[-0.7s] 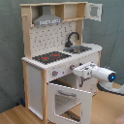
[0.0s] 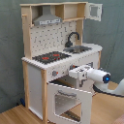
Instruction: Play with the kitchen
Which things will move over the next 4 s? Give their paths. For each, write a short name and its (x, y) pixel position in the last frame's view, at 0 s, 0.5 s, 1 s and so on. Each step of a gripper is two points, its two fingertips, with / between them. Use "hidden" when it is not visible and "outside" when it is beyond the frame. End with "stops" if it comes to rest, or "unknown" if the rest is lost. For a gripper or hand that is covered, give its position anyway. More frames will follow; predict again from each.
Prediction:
gripper: (69, 70)/(75, 67) (72, 68)/(72, 68) (72, 67)/(72, 67) (72, 67)/(72, 67) (72, 67)/(72, 67) (72, 67)/(72, 67) (71, 68)/(72, 68) (69, 69)/(74, 73) (70, 69)/(75, 73)

